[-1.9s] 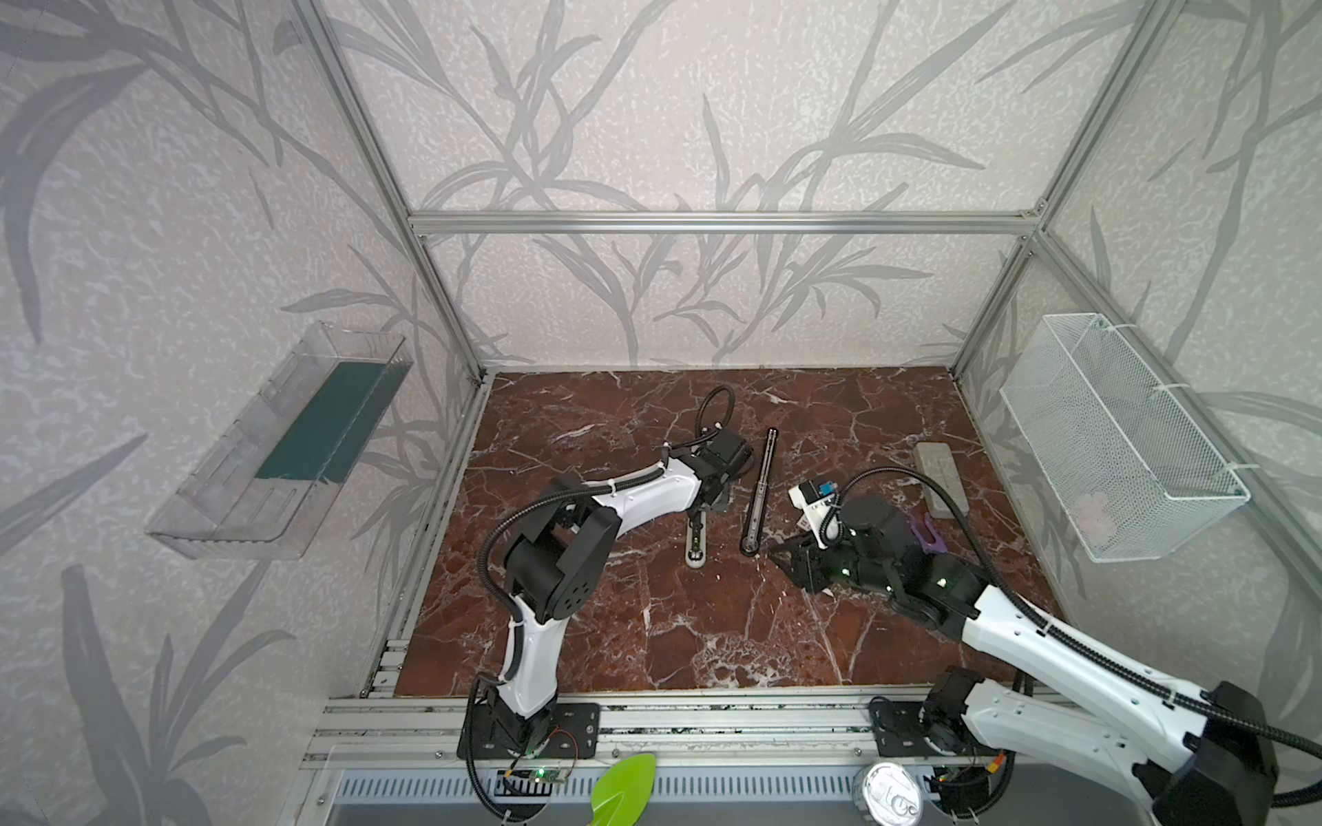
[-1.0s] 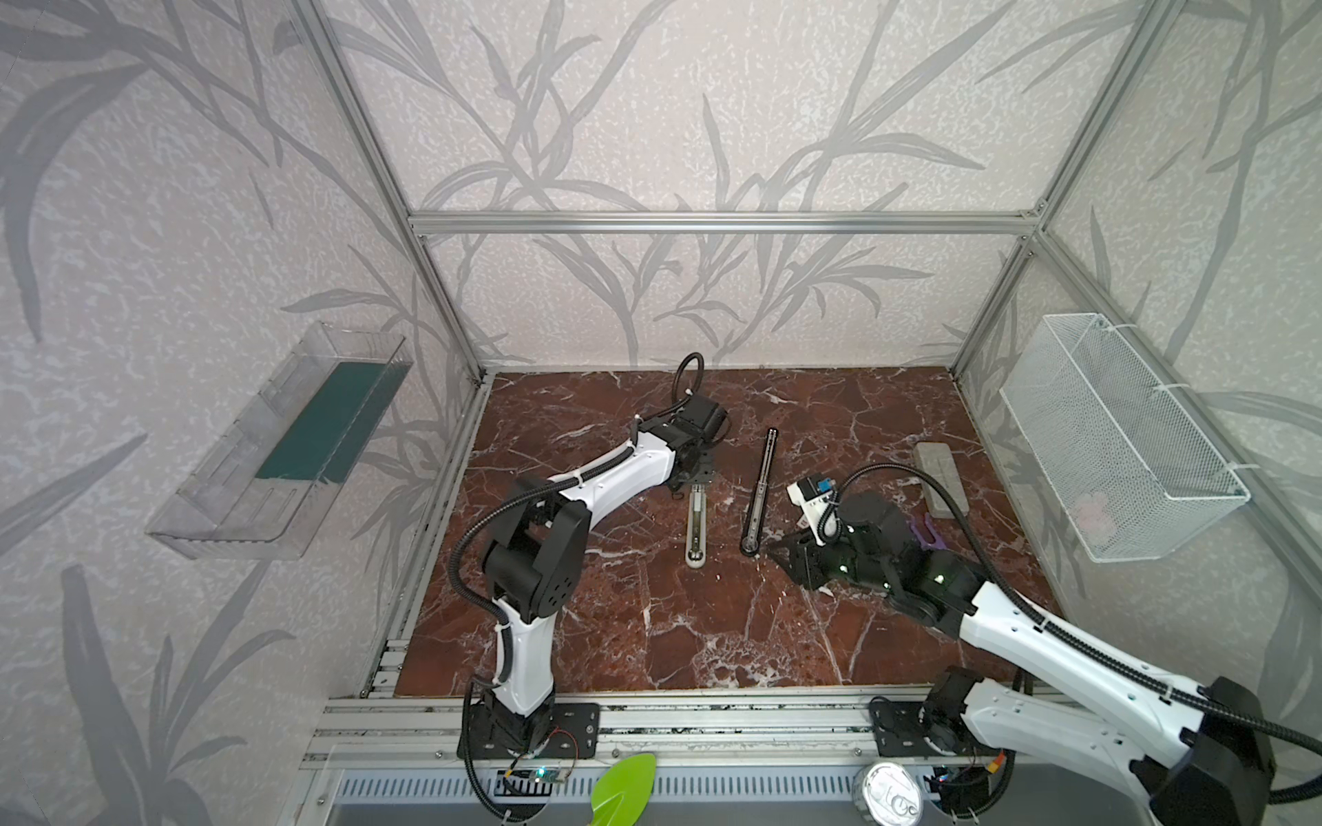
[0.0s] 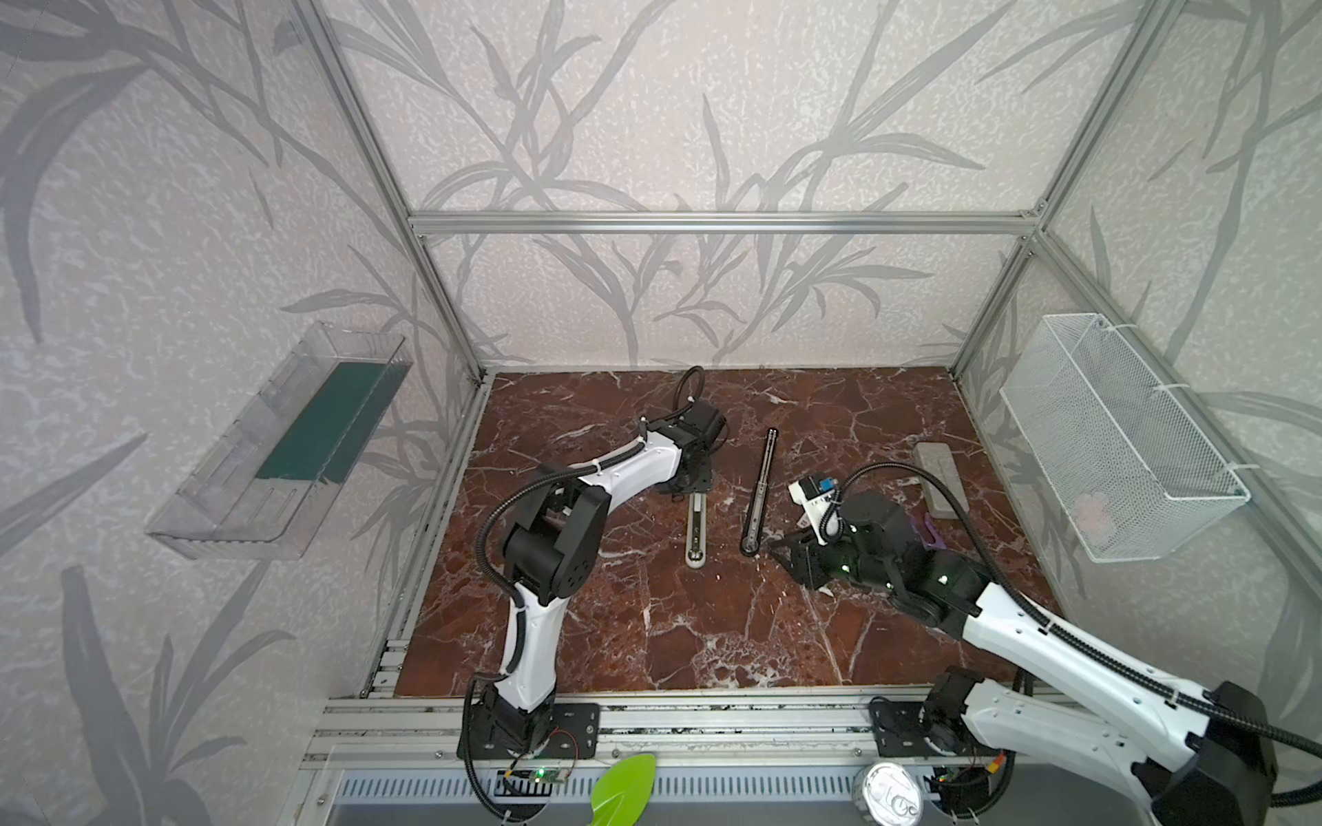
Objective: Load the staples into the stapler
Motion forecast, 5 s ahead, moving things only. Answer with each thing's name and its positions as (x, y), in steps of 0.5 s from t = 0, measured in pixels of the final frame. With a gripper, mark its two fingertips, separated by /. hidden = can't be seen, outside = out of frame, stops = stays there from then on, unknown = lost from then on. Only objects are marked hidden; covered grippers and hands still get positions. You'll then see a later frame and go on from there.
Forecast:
robot's left gripper: (676, 483)/(698, 482) (677, 487)/(697, 486) (676, 491)/(696, 490) (674, 490)/(696, 490) (677, 493)/(696, 492) (677, 497)/(696, 497) (677, 505)/(696, 506) (680, 516)/(699, 517) (678, 532)/(696, 533) (678, 527)/(704, 528) (667, 558)/(692, 560)

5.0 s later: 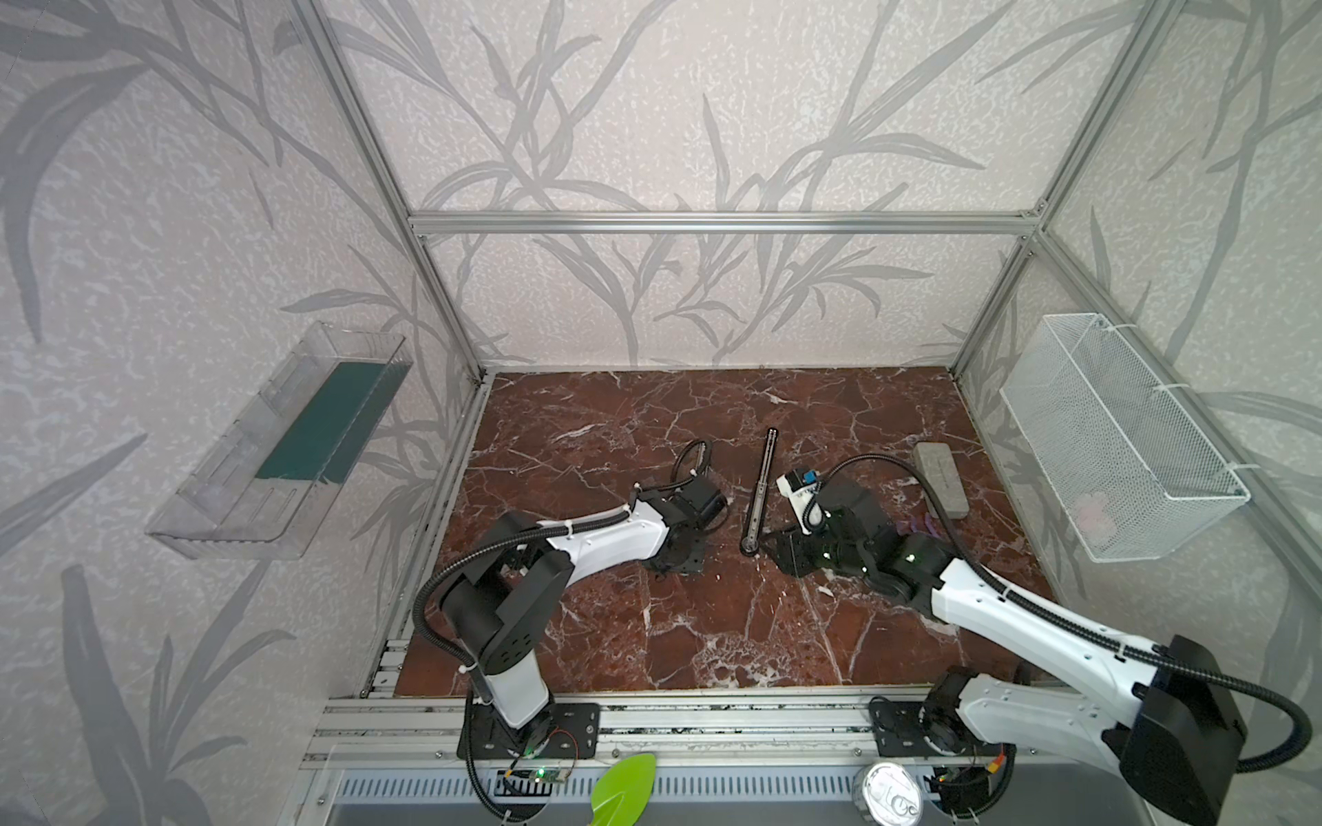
robot's left gripper: (667, 558)/(692, 560) (624, 547)/(649, 546) (668, 498)/(694, 500) (706, 480)/(729, 486) (710, 475)/(730, 482) (713, 483)/(721, 486) (707, 487)/(715, 491) (710, 482)/(718, 486) (713, 484)/(721, 487) (714, 482)/(722, 486) (668, 498)/(692, 506)
robot's right gripper: (761, 542)/(780, 534) (743, 516)/(762, 511) (762, 502)/(781, 501) (768, 496)/(785, 500) (766, 497)/(783, 500) (760, 488)/(776, 492) (745, 469)/(760, 476) (729, 453)/(742, 465) (723, 445)/(732, 456) stops

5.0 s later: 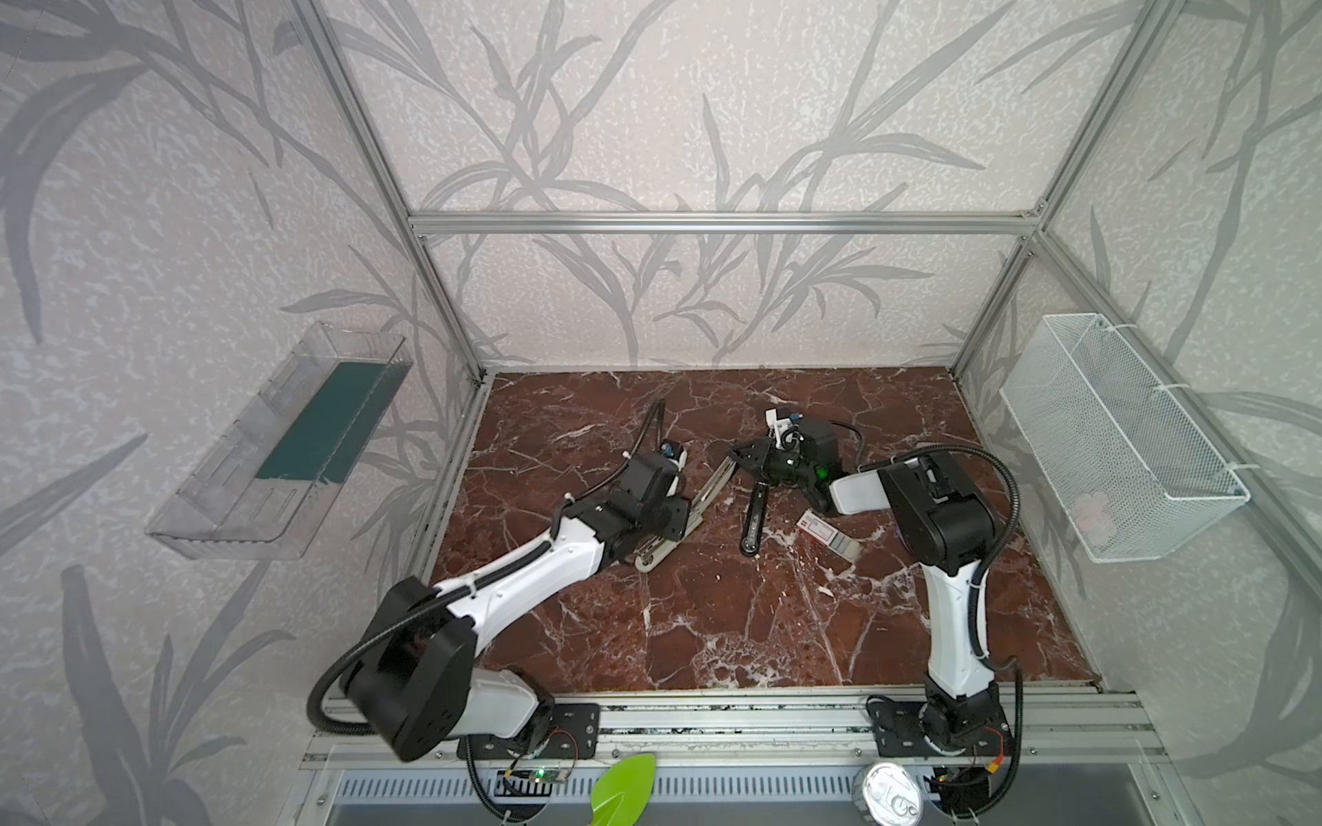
beige stapler: (690, 514) (690, 511) (691, 508) (694, 510) (698, 510) (700, 516) (697, 528) (690, 539) (684, 549) (681, 553) (676, 560)
robot's left gripper: (668, 498)/(692, 506) (630, 550)/(658, 554) (638, 551)/(663, 556) (659, 556)/(668, 558) (670, 559)/(676, 561) (672, 560)/(678, 562) (672, 561)/(677, 563) (671, 563)/(677, 565) stops
robot's right gripper: (728, 450)/(732, 455) (727, 440)/(731, 444) (725, 436)/(728, 439) (725, 442)/(729, 445) (719, 439)/(724, 440) (702, 444)/(710, 439) (696, 466)/(706, 460) (688, 485)/(698, 476) (682, 498)/(693, 489) (682, 503)/(693, 493) (680, 509)/(690, 499)

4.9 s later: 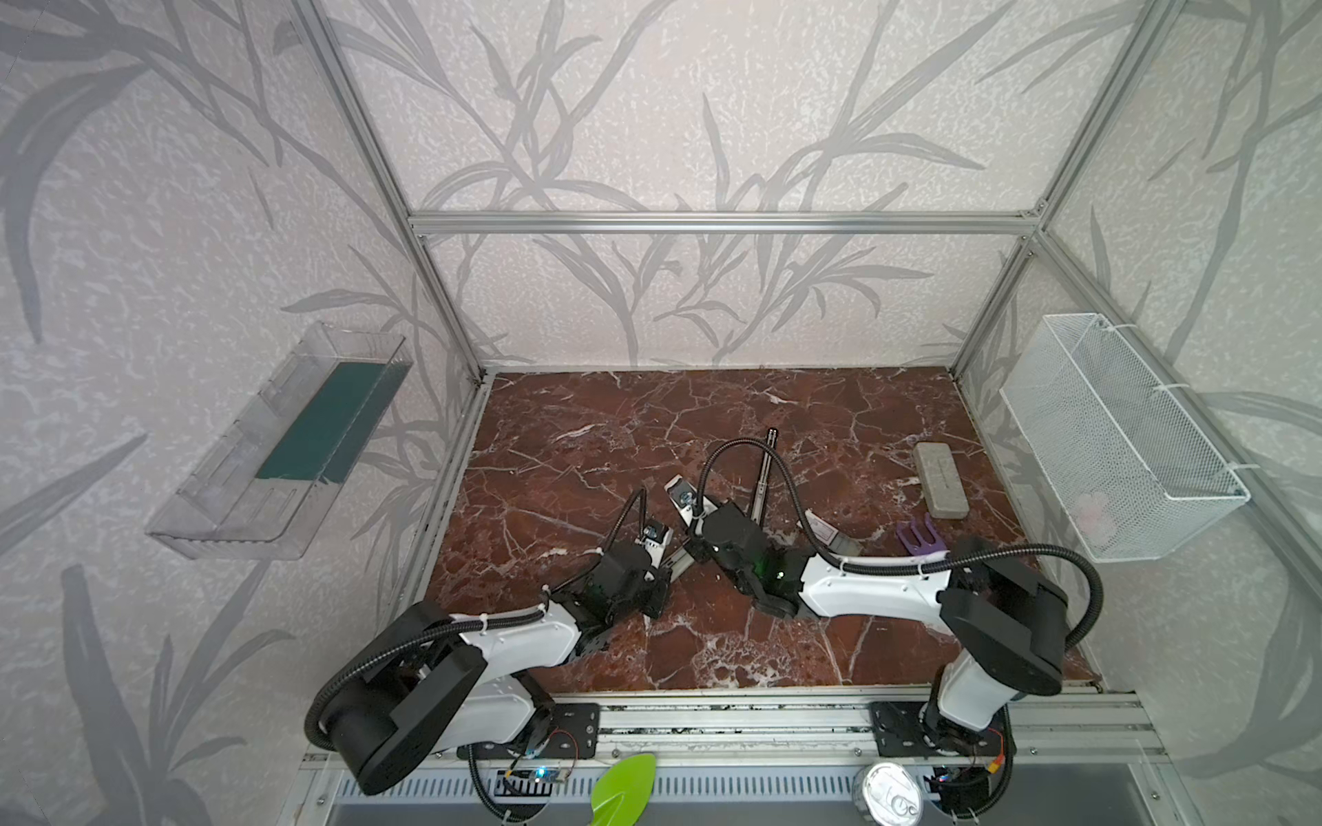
beige stapler: (678, 560) (671, 564) (673, 553) (680, 543) (675, 531) (667, 504) (665, 494) stops
robot's left gripper: (664, 568)/(670, 571) (666, 568)/(671, 571) (669, 567)/(674, 570) (666, 560)/(670, 562) (664, 547)/(669, 549) (657, 517)/(663, 518) (651, 516)/(670, 519) (640, 516)/(666, 519) (667, 541)/(691, 544) (720, 566)/(740, 572) (724, 568)/(744, 573)
robot's right gripper: (680, 507)/(691, 498) (679, 518)/(690, 508) (675, 529)/(686, 518) (648, 559)/(665, 541) (662, 561)/(682, 541) (715, 564)/(737, 546) (739, 558)/(762, 543) (777, 537)/(803, 528) (821, 519)/(845, 520) (840, 531)/(855, 535) (843, 536)/(853, 539)

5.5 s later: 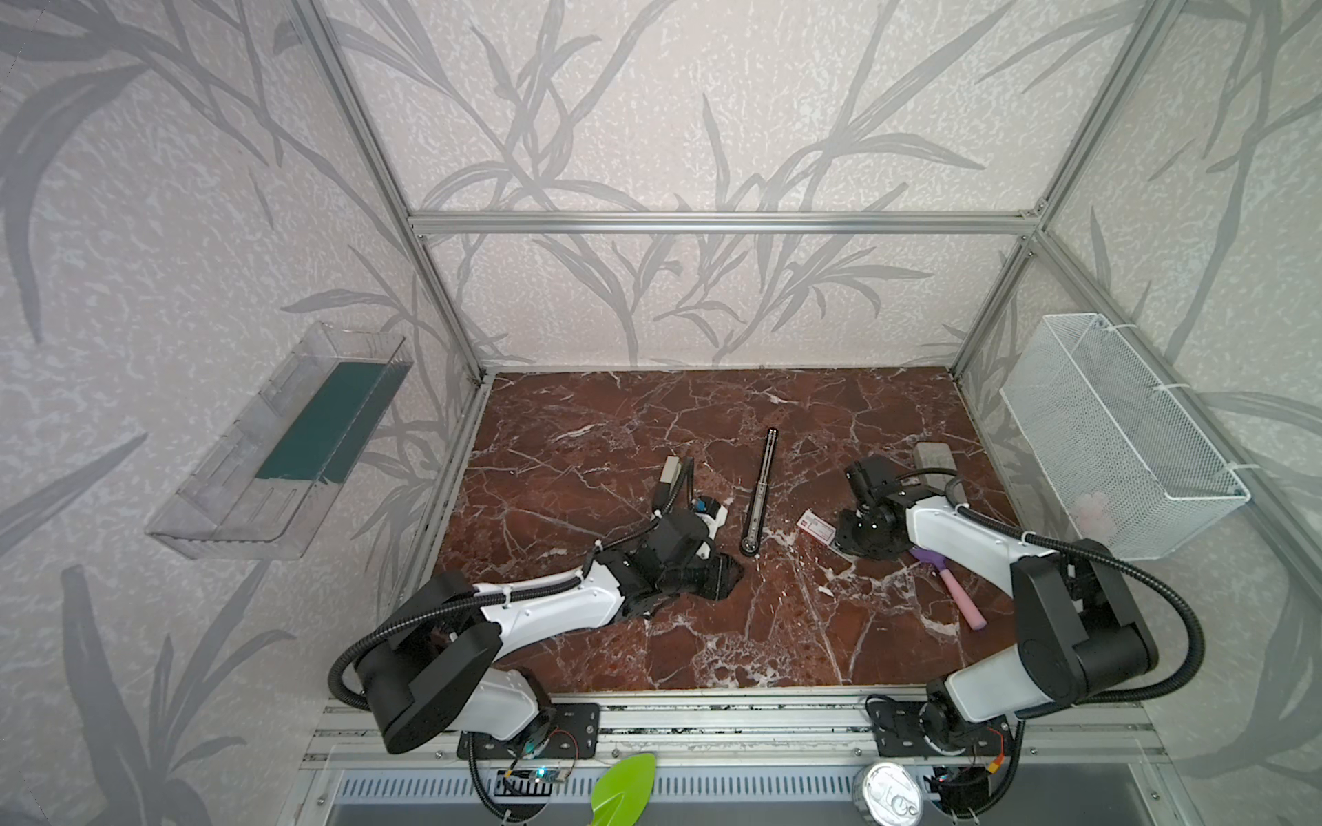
robot's left gripper: (725, 568)/(745, 573) (726, 568)/(745, 573) (726, 568)/(746, 573) (725, 559)/(746, 564) (714, 514)/(733, 515) (721, 488)/(728, 487) (736, 501)/(739, 502) stops
robot's right gripper: (847, 545)/(856, 548) (846, 545)/(853, 547) (847, 547)/(851, 548) (853, 541)/(853, 541) (832, 504)/(832, 504) (773, 500)/(773, 500) (750, 506)/(750, 506) stops

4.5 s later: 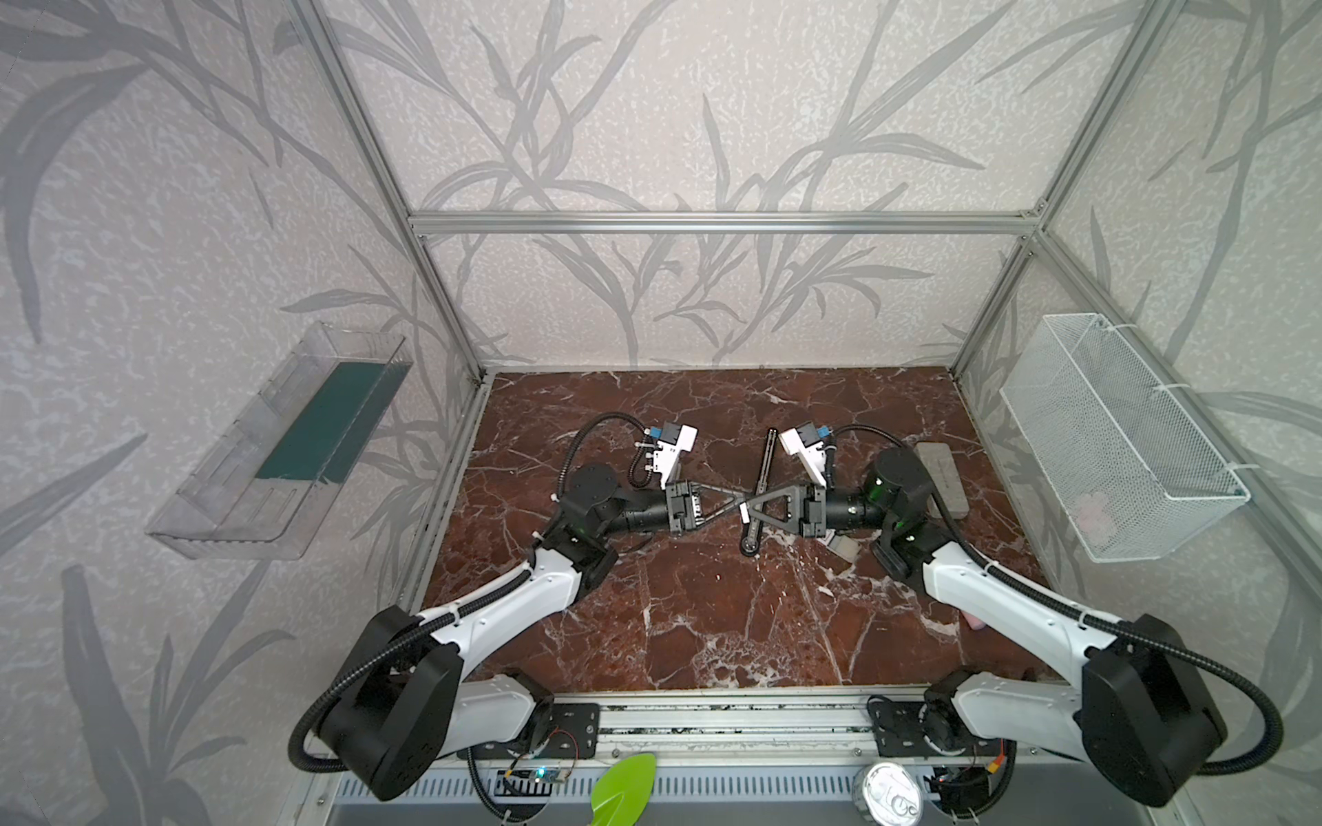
black stapler: (760, 494) (760, 494) (760, 494) (750, 498) (738, 503) (725, 508) (718, 515) stops
strip of staples: (744, 512) (739, 517) (734, 522) (719, 525) (700, 529) (682, 533) hidden hidden hidden hidden hidden
robot's left gripper: (743, 500)/(744, 501) (742, 502)/(742, 503) (734, 507)/(735, 507) (700, 513)/(702, 513) (683, 518)/(685, 518) (679, 518)/(682, 518) (677, 514)/(680, 514) (680, 500)/(683, 499) (712, 495)/(716, 495) stops
robot's right gripper: (743, 508)/(743, 508) (747, 509)/(747, 508) (762, 500)/(764, 500) (774, 488)/(793, 493) (746, 493)/(765, 497) (717, 513)/(733, 514) (712, 548)/(730, 550) (735, 553)/(752, 555) (755, 562)/(768, 564) (714, 565)/(723, 566) (743, 573)/(753, 575)

